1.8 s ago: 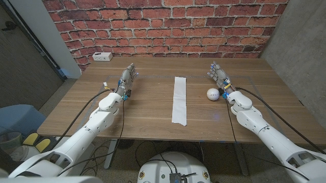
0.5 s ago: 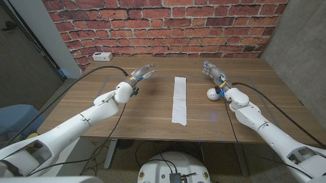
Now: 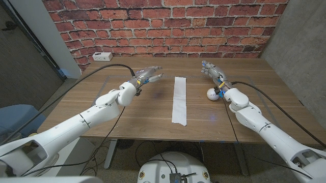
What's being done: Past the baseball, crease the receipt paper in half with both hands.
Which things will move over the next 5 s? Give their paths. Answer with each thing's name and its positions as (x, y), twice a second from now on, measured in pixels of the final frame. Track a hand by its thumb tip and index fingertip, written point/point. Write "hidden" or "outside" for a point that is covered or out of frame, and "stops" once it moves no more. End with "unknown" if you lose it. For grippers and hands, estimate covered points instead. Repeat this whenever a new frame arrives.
left robot hand: (164, 74)/(162, 68) (170, 82)/(171, 74) (172, 90)/(174, 84) (174, 98)/(177, 94) (176, 103)/(177, 100) (176, 107)/(177, 105) (178, 108)/(177, 106) (180, 108)/(178, 106) stops
right robot hand: (201, 71)/(203, 62) (202, 73)/(204, 63) (203, 74)/(204, 64) (204, 75)/(205, 66) (203, 76)/(204, 66) (202, 76)/(203, 66) (200, 74)/(200, 66) (192, 71)/(194, 65) (185, 70)/(186, 63) (182, 70)/(183, 63) (183, 73)/(184, 65)

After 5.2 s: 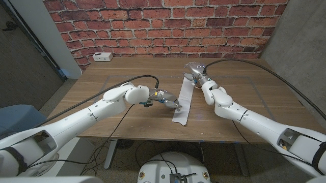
right robot hand: (183, 74)/(185, 66) (188, 77)/(189, 71) (192, 80)/(194, 75) (192, 80)/(194, 76) (192, 79)/(194, 75) (192, 78)/(193, 75) (192, 76)/(193, 73) (193, 77)/(193, 74) (194, 81)/(193, 78) (194, 84)/(194, 82) (195, 87)/(196, 84)

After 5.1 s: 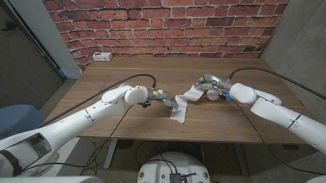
white receipt paper: (184, 102) (188, 108) (187, 115) (185, 106) (184, 95) (185, 91) (187, 90) (186, 90) (181, 95) (179, 95) (177, 96)
left robot hand: (178, 106)/(177, 104) (178, 99)/(178, 99) (181, 92)/(177, 88) (181, 94)/(177, 94) (179, 99)/(176, 104) (177, 103)/(171, 108) (175, 103)/(170, 106) (174, 100)/(170, 104) (174, 99)/(170, 103) (175, 99)/(171, 102) (176, 95)/(172, 95)
right robot hand: (196, 87)/(197, 84) (198, 88)/(199, 85) (198, 86)/(199, 83) (197, 79)/(199, 76) (197, 71)/(198, 68) (198, 68)/(198, 64) (198, 69)/(197, 65) (196, 73)/(196, 70) (191, 80)/(188, 79) (188, 79)/(188, 83) (188, 82)/(186, 86)

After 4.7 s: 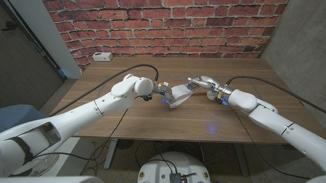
left robot hand: (175, 99)/(171, 102) (176, 93)/(173, 90) (175, 91)/(171, 89) (173, 89)/(170, 87) (173, 91)/(169, 89) (173, 89)/(171, 87) (176, 91)/(173, 89) (178, 94)/(174, 95) (179, 96)/(173, 98) stops
right robot hand: (188, 79)/(188, 84) (187, 84)/(185, 87) (189, 85)/(186, 86) (191, 85)/(187, 85) (191, 84)/(188, 84) (192, 83)/(188, 83) (193, 82)/(188, 82) (193, 81)/(188, 81) (188, 85)/(184, 84) (180, 89)/(180, 87) (176, 92)/(178, 89)

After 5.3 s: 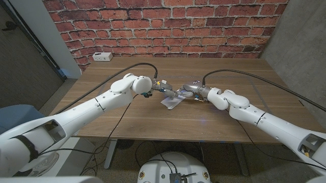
left robot hand: (178, 95)/(173, 97) (178, 95)/(173, 97) (179, 94)/(174, 96) (180, 94)/(174, 96) (180, 94)/(174, 96) (180, 93)/(174, 95) (180, 92)/(175, 92) (180, 84)/(179, 81) (180, 73)/(179, 68) (172, 65)/(172, 60) (165, 61)/(167, 56)
right robot hand: (176, 93)/(178, 90) (177, 90)/(181, 89) (179, 88)/(184, 87) (181, 88)/(187, 87) (181, 89)/(189, 89) (182, 90)/(190, 89) (183, 88)/(189, 86) (188, 81)/(188, 79) (196, 70)/(195, 68) (206, 63)/(204, 59) (213, 65)/(211, 56)

